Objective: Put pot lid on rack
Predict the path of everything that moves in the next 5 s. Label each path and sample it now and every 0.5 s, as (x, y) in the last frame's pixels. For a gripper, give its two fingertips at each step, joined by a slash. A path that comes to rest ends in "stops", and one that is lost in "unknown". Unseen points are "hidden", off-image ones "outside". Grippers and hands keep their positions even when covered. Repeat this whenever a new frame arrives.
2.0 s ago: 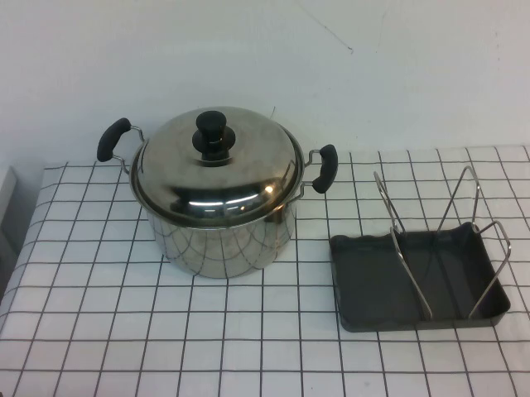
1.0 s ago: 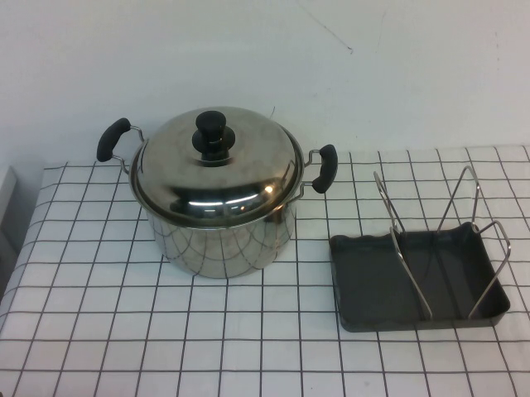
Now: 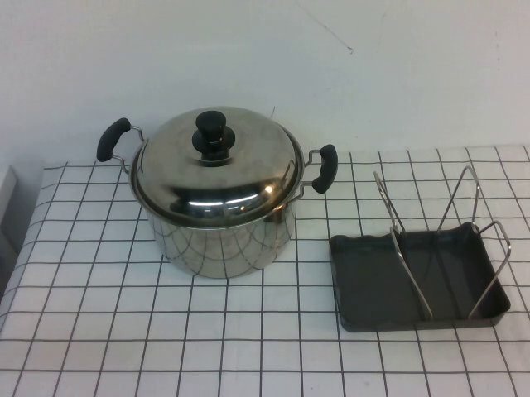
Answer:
steel pot lid with black knob: (217, 165) (217, 165) (217, 165) (217, 165) (217, 165) (217, 165) (217, 165) (227, 140) (306, 101) (427, 119) (486, 170)
robot's left gripper: outside outside outside outside (117, 77)/(118, 78) (191, 97)/(234, 119) (204, 109)/(233, 118) (207, 94)/(230, 101) outside (508, 8)/outside outside

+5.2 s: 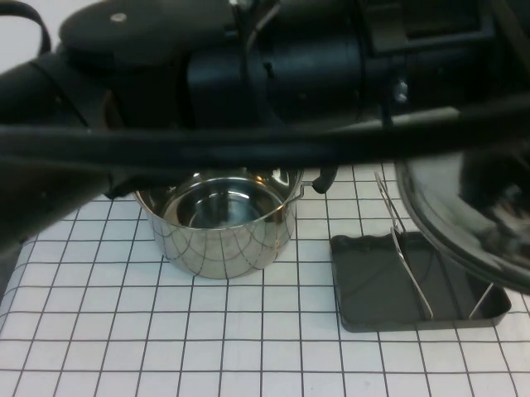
steel pot lid with black knob: (509, 190) (527, 248) hidden (528, 219) (509, 209) (476, 191) (451, 193) (441, 203) (437, 208) stops
robot's left gripper: outside outside outside (496, 146)/(526, 173) (326, 229)/(326, 229) (239, 288)/(239, 288) (234, 292)/(234, 292) (235, 287)/(235, 287) (235, 299)/(235, 299) (234, 310)/(234, 310) (164, 309)/(164, 309)
robot's right gripper: outside outside outside outside outside (450, 187)/(456, 184) (426, 209)/(432, 206) (413, 222)/(419, 219) (402, 226)/(427, 215) (444, 188)/(474, 174) (518, 147)/(525, 136)

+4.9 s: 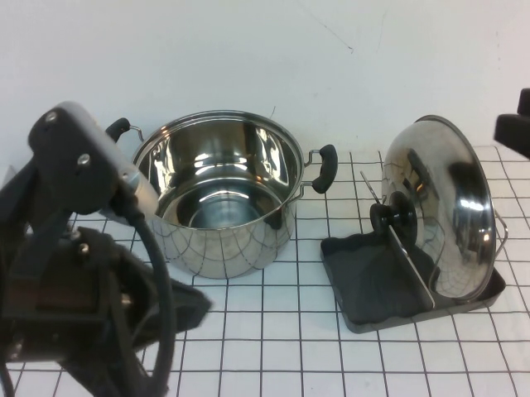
robot's left gripper: (198, 302)/(198, 302) (47, 253)/(47, 253) outside outside outside outside outside outside stops
robot's right gripper: (499, 137)/(519, 116) outside outside outside outside outside outside outside outside outside outside

